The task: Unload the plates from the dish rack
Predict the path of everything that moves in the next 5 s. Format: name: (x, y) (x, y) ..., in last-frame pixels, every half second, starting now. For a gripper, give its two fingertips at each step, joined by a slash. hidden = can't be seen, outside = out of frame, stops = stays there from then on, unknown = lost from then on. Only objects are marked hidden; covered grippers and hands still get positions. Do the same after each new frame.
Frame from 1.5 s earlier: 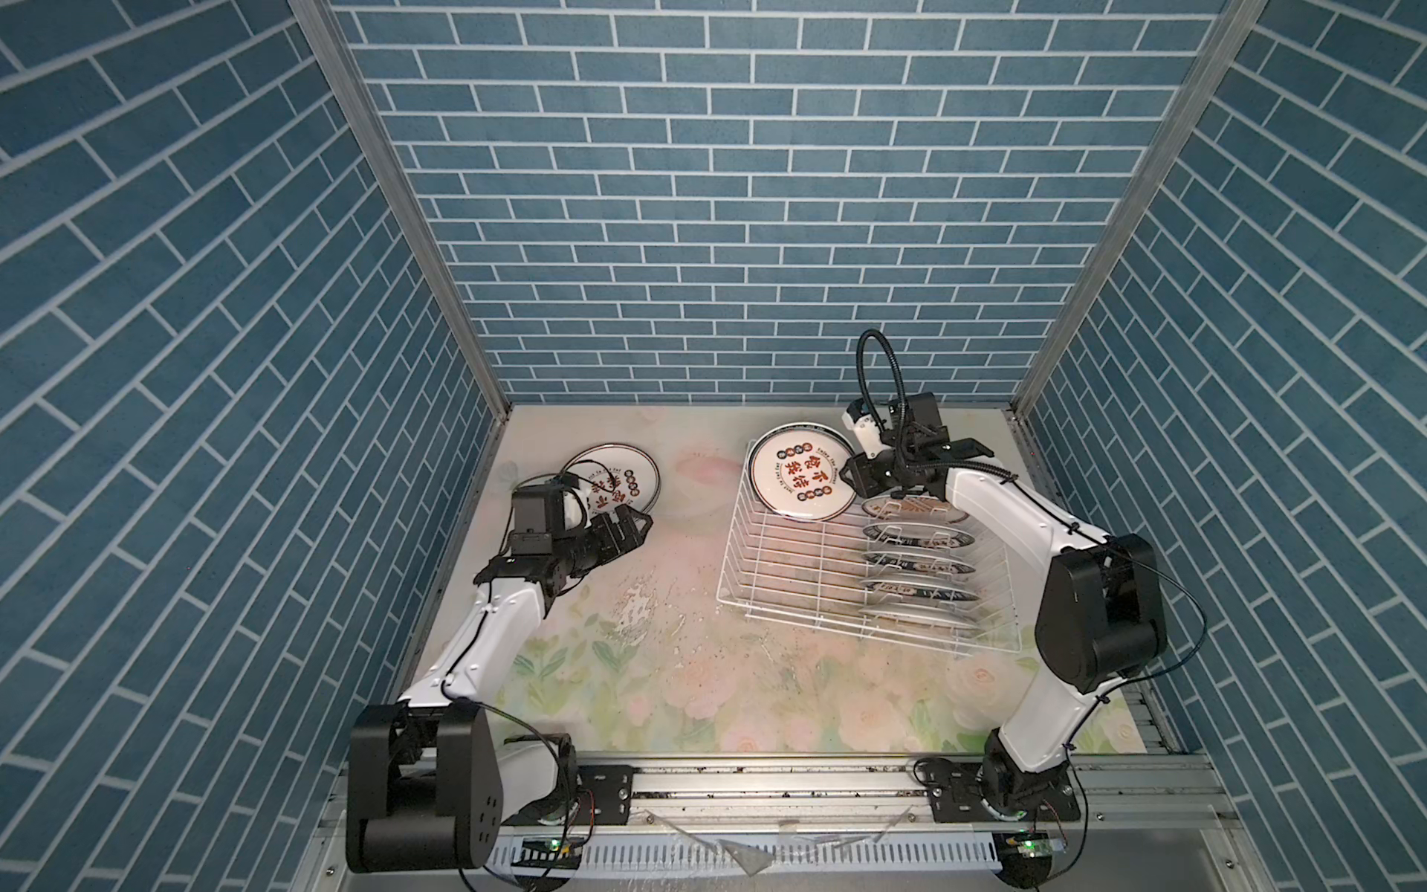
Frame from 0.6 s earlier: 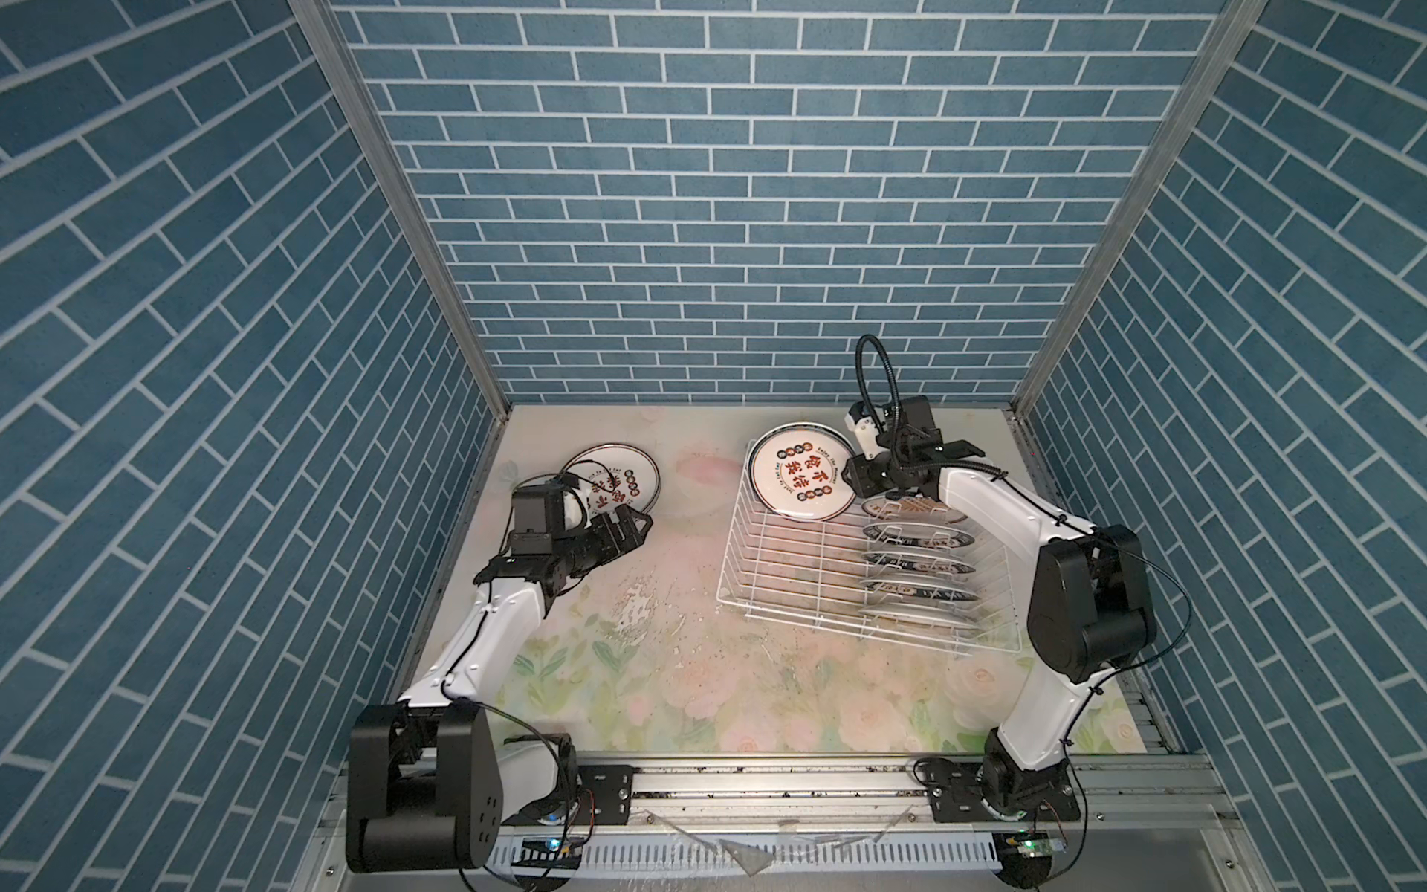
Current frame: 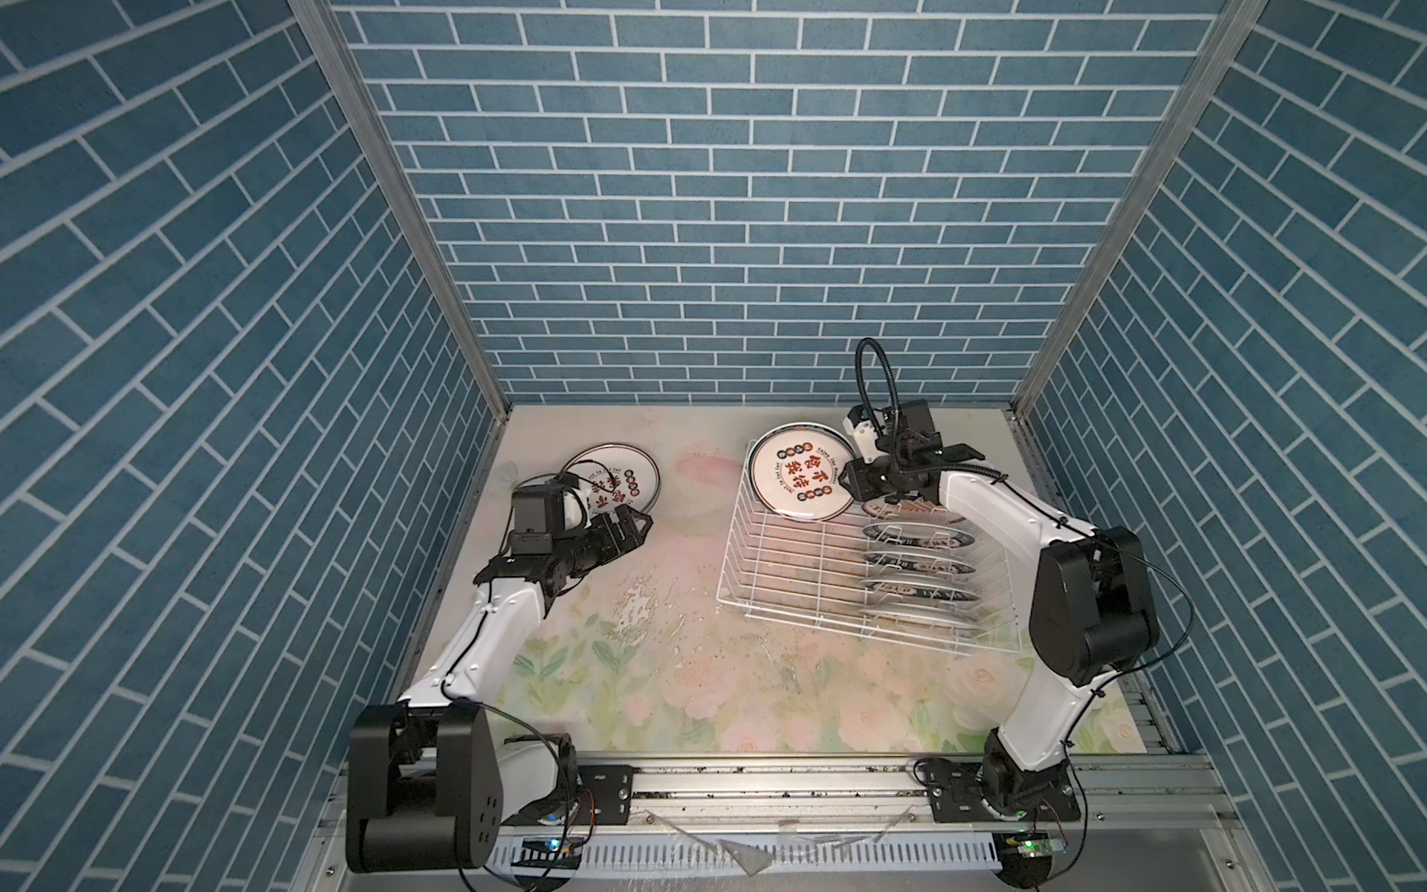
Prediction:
white plate with red characters: (803, 473) (802, 474) (801, 475) (794, 475) (792, 480) (793, 473) (791, 434) (780, 408) (758, 413) (736, 418) (659, 421)
robot's left gripper: (611, 542)/(650, 520) (611, 542)/(650, 520) (611, 542)/(650, 520) (611, 542)/(650, 520) (611, 543)/(651, 521) (611, 543)/(651, 521) (623, 528)/(662, 510) (671, 483)/(705, 477) (684, 451)/(709, 445) (700, 439)/(703, 438) (643, 440)/(645, 438)
robot's right gripper: (839, 481)/(856, 475) (840, 478)/(852, 474) (835, 480)/(844, 476) (830, 474)/(835, 471) (827, 480)/(829, 479) (833, 474)/(835, 472) (841, 447)/(844, 445) (813, 432)/(815, 433) (772, 442)/(773, 443) (764, 445)/(765, 445) (768, 443)/(779, 443)

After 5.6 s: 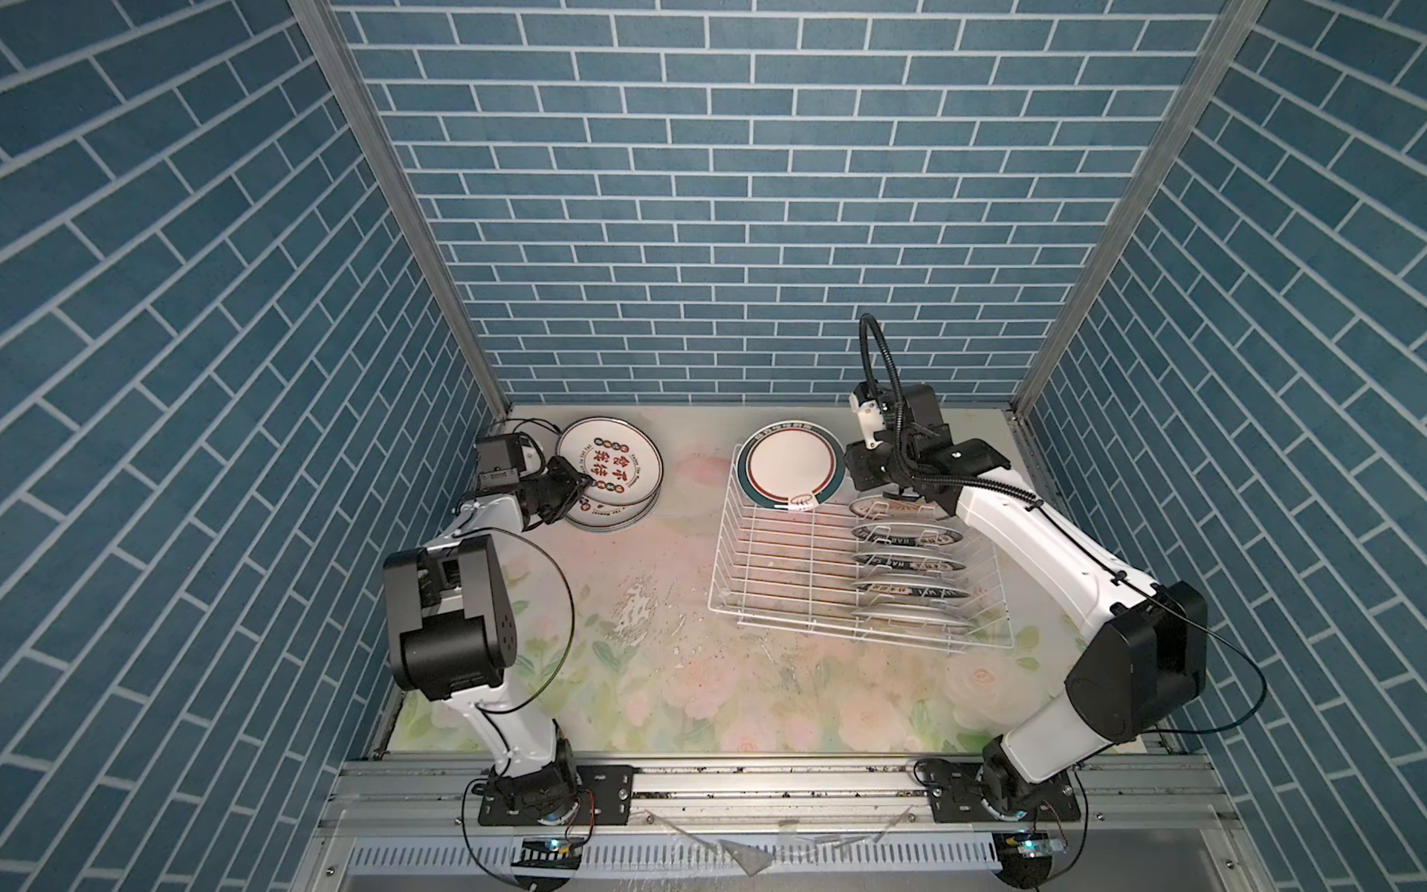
robot's left gripper: (588, 480)/(590, 477) (577, 499)/(587, 486) (561, 508)/(583, 487) (547, 527)/(583, 503) (561, 543)/(599, 517) (572, 537)/(608, 510) (573, 537)/(610, 510) (577, 538)/(612, 511) stops
robot's right gripper: (845, 459)/(866, 452) (854, 461)/(875, 453) (847, 462)/(867, 454) (836, 462)/(853, 452) (825, 450)/(840, 440) (824, 450)/(838, 439) (822, 449)/(835, 439) (822, 448)/(829, 442) (822, 462)/(826, 457) stops

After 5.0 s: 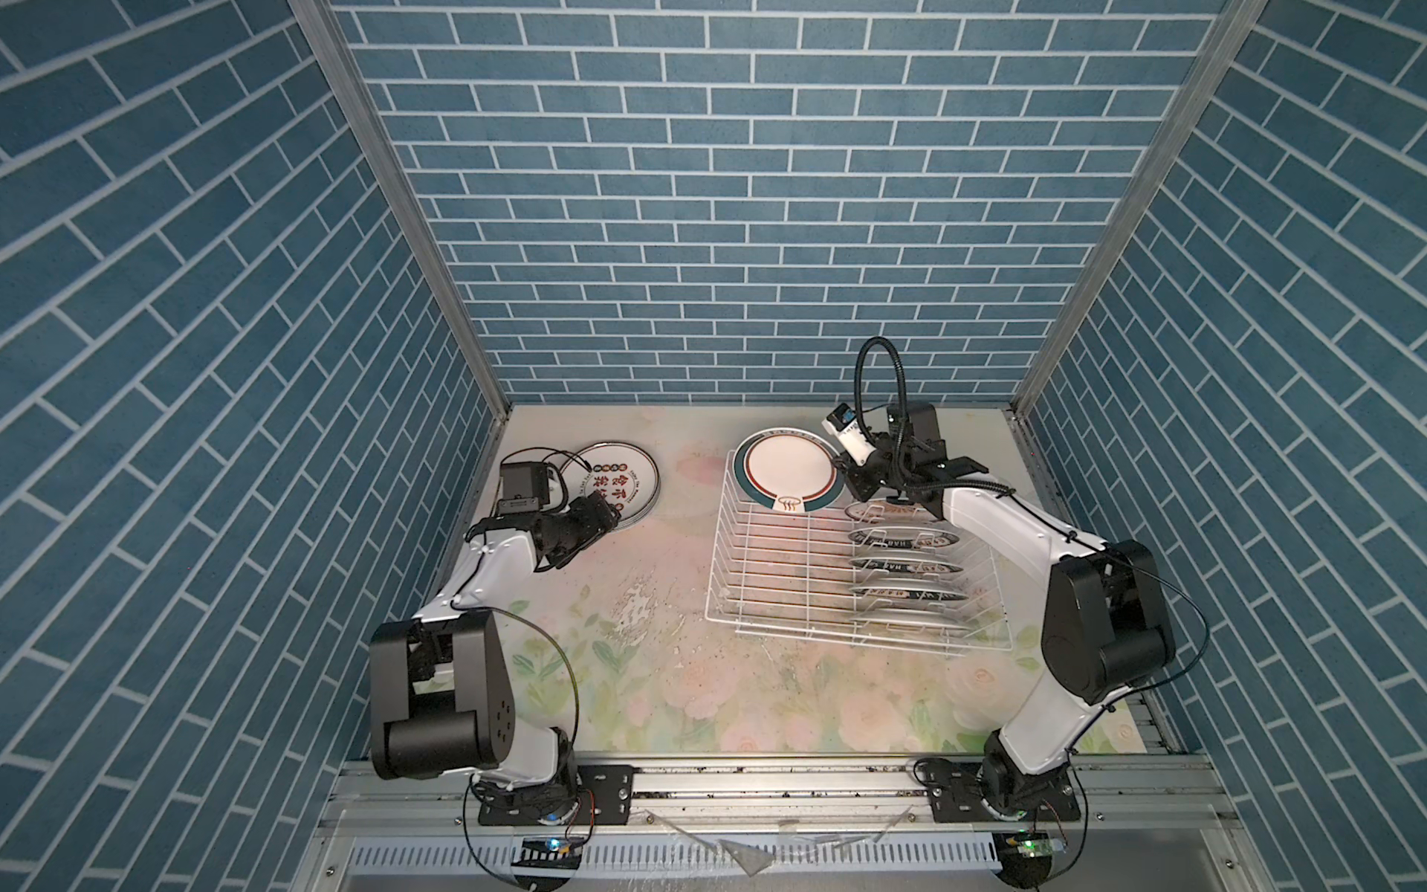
green-rimmed plate with red ring: (789, 471) (780, 435) (771, 399) (742, 404) (730, 414) (678, 436) (611, 463) (597, 478) stops
robot's left gripper: (585, 540)/(619, 514) (597, 523)/(631, 500) (657, 458)/(687, 446) (677, 443)/(700, 432) (693, 434)/(697, 432) (649, 436)/(651, 435) (570, 479)/(572, 477) (571, 494)/(577, 483) (558, 505)/(580, 480) (558, 520)/(586, 496) (560, 527)/(597, 501)
robot's right gripper: (832, 462)/(834, 460) (845, 438)/(847, 436) (814, 423)/(816, 423) (782, 431)/(784, 432) (767, 443)/(768, 444) (760, 427)/(769, 431) (829, 434)/(850, 432) (847, 457)/(869, 453) (853, 469)/(875, 465) (857, 476)/(879, 471) (877, 488)/(900, 483)

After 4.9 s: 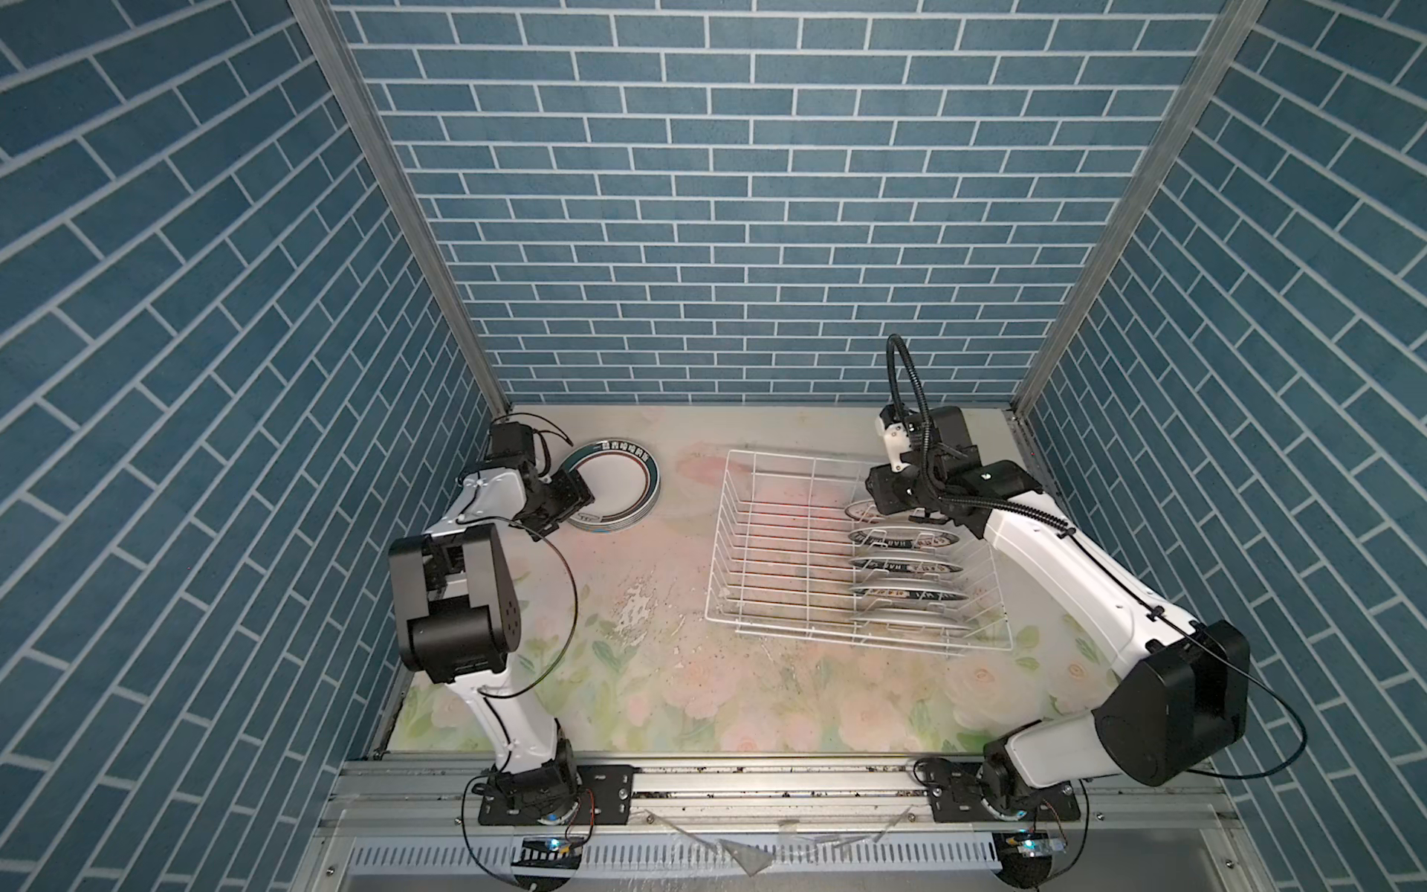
orange sunburst plate: (910, 620) (910, 620) (910, 620) (914, 619) (921, 619) (928, 618) (929, 603) (921, 579) (915, 564) stops
plate with lettered green rim: (910, 593) (910, 593) (910, 593) (914, 593) (922, 592) (930, 591) (934, 578) (927, 554) (922, 540) stops
white wire dish rack: (856, 553) (856, 553) (856, 553) (861, 552) (870, 549) (879, 547) (889, 532) (887, 510) (885, 497) stops
robot's left gripper: (559, 523)/(592, 498) (607, 542)/(653, 524) (643, 614)/(685, 607) (688, 602)/(717, 598) (714, 586)/(724, 585) (735, 561)/(739, 561) (752, 523)/(755, 523) (753, 489)/(756, 490) (745, 476)/(753, 478) (725, 475)/(750, 479) (663, 502)/(697, 501)
robot's right gripper: (869, 484)/(891, 479) (916, 500)/(941, 494) (909, 506)/(932, 502) (909, 498)/(933, 495) (920, 492)/(943, 489) (931, 503)/(955, 500) (957, 504)/(983, 502) (945, 506)/(968, 502) (912, 518)/(931, 512) (899, 543)/(919, 533) (898, 553)/(917, 541)

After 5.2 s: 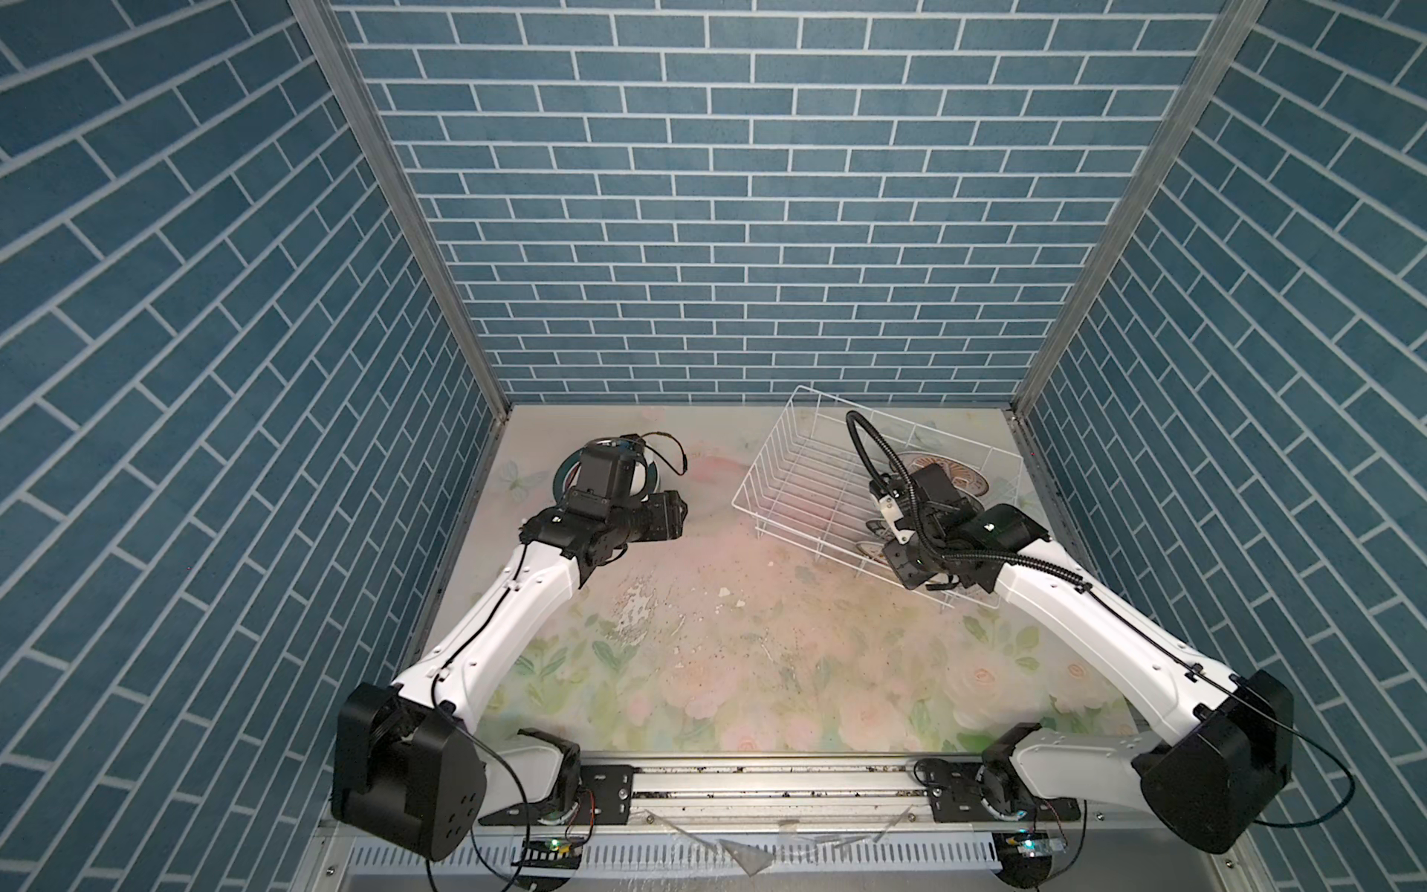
orange sunburst plate: (910, 562) (908, 561) (900, 556) (891, 548) (875, 505) (809, 489) (755, 486) (734, 499) (701, 542) (669, 585) (663, 587)
robot's left gripper: (649, 511)/(685, 508) (633, 518)/(670, 512) (609, 520)/(649, 512) (608, 523)/(648, 514) (620, 532)/(658, 523) (681, 521)/(709, 517) (703, 507)/(723, 506) (711, 509)/(713, 509) (641, 567)/(643, 566) (635, 613)/(638, 612) (640, 594)/(643, 592)
robot's right gripper: (897, 557)/(915, 545) (904, 554)/(915, 545) (909, 540)/(911, 538) (905, 535)/(907, 533) (906, 504)/(909, 502) (846, 476)/(849, 475) (785, 491)/(787, 491) (778, 497)/(788, 498) (867, 516)/(887, 511) (898, 544)/(920, 535) (904, 543)/(925, 533)

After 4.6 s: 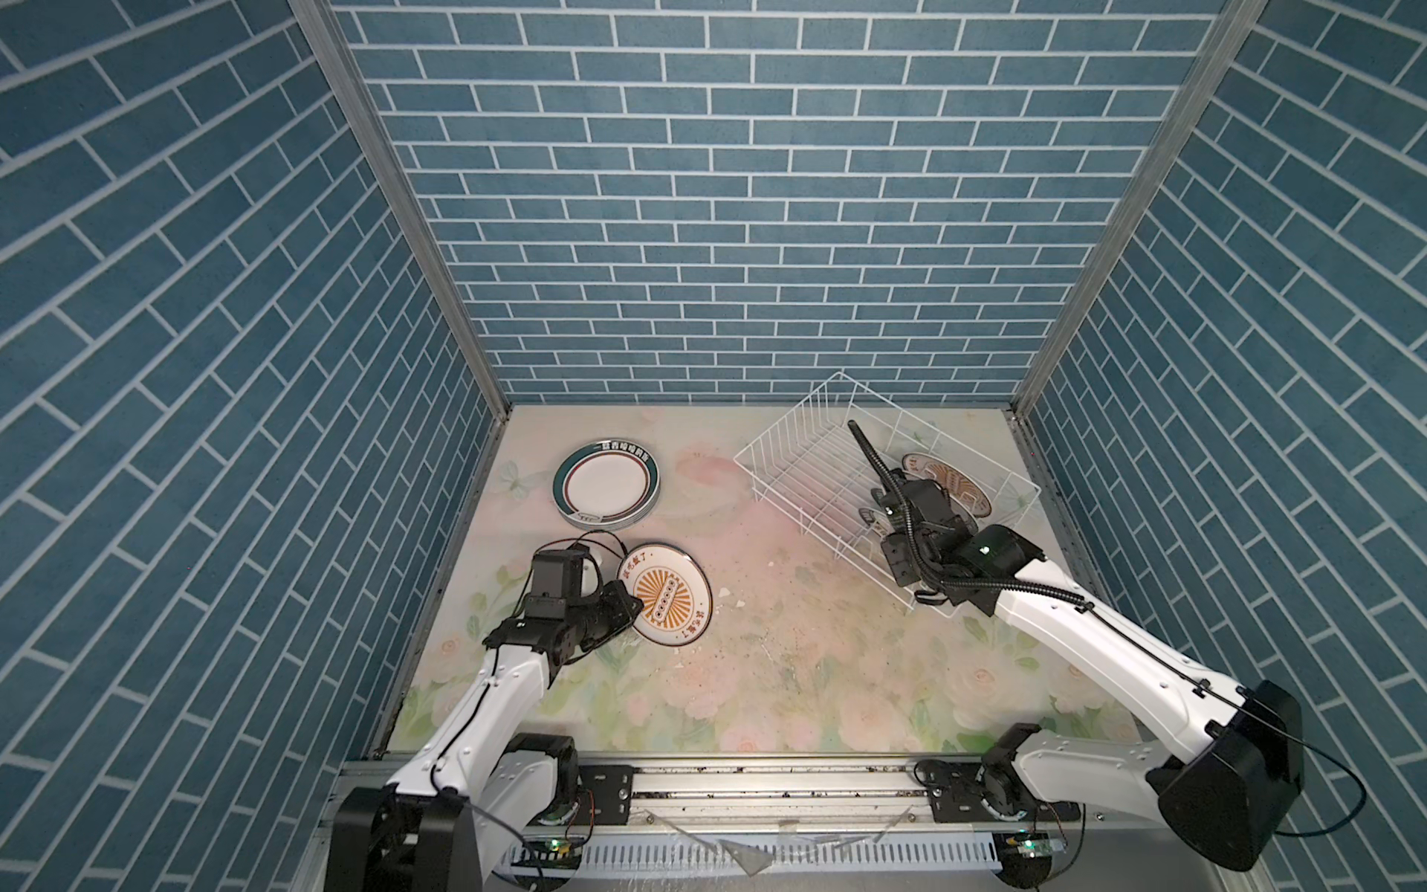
plate with lettered green rim: (903, 537) (903, 537) (903, 536) (900, 527) (892, 512) (857, 476) (772, 482) (722, 491) (713, 497) (669, 520) (653, 562)
robot's left gripper: (638, 607)/(641, 605) (638, 597)/(643, 593) (627, 606)/(646, 590) (599, 622)/(631, 595) (592, 614)/(625, 587) (618, 583)/(657, 559) (657, 531)/(693, 519) (677, 515)/(696, 507) (687, 508)/(690, 506) (648, 533)/(651, 531) (631, 582)/(634, 579)
robot's right gripper: (900, 544)/(922, 535) (905, 543)/(926, 533) (908, 539)/(924, 531) (916, 530)/(919, 528) (928, 519)/(931, 517) (896, 478)/(900, 477) (798, 490)/(799, 491) (758, 507)/(759, 508) (746, 514)/(748, 515) (761, 509)/(773, 509) (891, 511)/(915, 506)

